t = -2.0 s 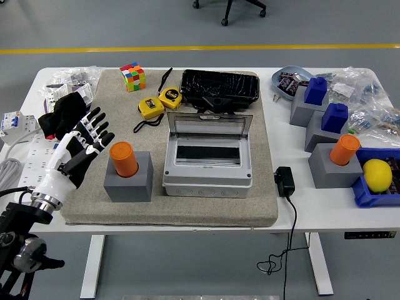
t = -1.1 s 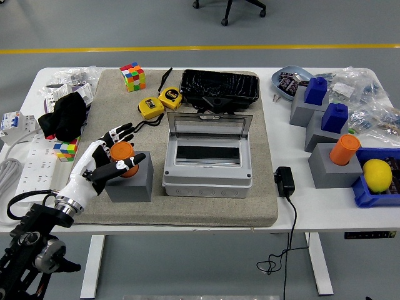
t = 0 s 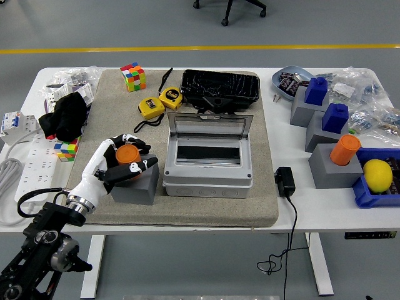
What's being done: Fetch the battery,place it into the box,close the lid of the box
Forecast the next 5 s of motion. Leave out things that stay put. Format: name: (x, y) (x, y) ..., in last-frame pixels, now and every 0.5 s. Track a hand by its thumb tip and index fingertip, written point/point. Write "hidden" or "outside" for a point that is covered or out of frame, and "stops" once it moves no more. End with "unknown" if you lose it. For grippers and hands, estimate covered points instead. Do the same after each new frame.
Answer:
orange cylindrical battery: (129, 162) (130, 161) (124, 162) (120, 160) (114, 144) (146, 126) (200, 140) (210, 144) (214, 146) (204, 140) (205, 142)
left robot hand: (157, 159)/(144, 144) (160, 162)/(147, 146) (156, 157)/(138, 152) (154, 148)/(134, 146) (150, 130)/(130, 131) (190, 128)/(165, 119) (244, 160)/(219, 142) (250, 162)/(226, 147) (252, 163)/(231, 148) (234, 156)/(217, 141) (241, 156)/(219, 143)

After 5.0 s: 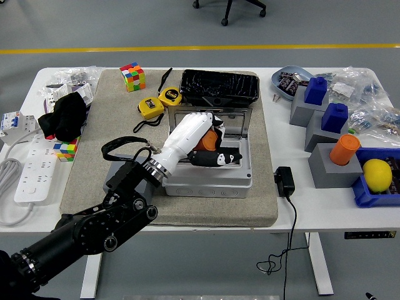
orange cylindrical battery: (205, 142) (209, 151) (216, 162) stops
transparent hinged box lid: (209, 121) (209, 121) (209, 121) (209, 121) (209, 121) (209, 124) (209, 122) (209, 121) (209, 122) (209, 124) (209, 136)
left robot hand: (241, 156)/(219, 143) (251, 163)/(234, 136) (274, 152)/(272, 115) (271, 118)/(271, 106) (250, 116)/(243, 98) (241, 152)/(234, 121) (249, 177)/(245, 141) (264, 186)/(264, 147) (241, 158)/(237, 116) (234, 151)/(226, 106) (235, 182)/(235, 133)
human hand on the right: outside outside outside (164, 20)/(170, 26) (185, 79)/(190, 89) (191, 105)/(199, 121) (189, 105)/(198, 123) (189, 105)/(198, 124) (191, 105)/(198, 126) stops
human hand on the left: outside outside (7, 33)/(8, 40) (14, 31)/(16, 36) (77, 29)/(81, 33) (111, 27)/(117, 29) (111, 26)/(119, 28) (111, 28)/(118, 30) (117, 33)/(121, 36) (121, 36)/(123, 39) (120, 35)/(122, 38)

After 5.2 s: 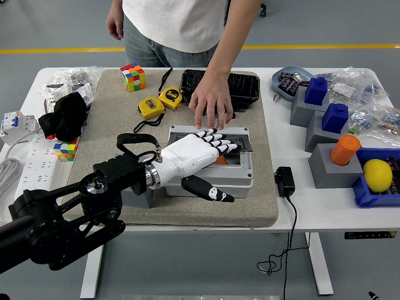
transparent hinged box lid: (209, 142) (209, 150) stops
left robot hand: (233, 199)/(239, 148) (236, 211)/(241, 159) (254, 175)/(257, 124) (113, 44)/(119, 27) (33, 55)/(37, 59) (26, 62)/(20, 57) (31, 65)/(30, 60) (34, 67)/(33, 62) stops
human hand on the right: (191, 107)/(198, 127) (190, 107)/(198, 127) (173, 80)/(189, 84) (20, 52)/(13, 61) outside outside outside outside outside outside outside
human hand on the left: (119, 35)/(121, 38) (105, 29)/(107, 32) outside outside outside outside outside outside outside outside outside

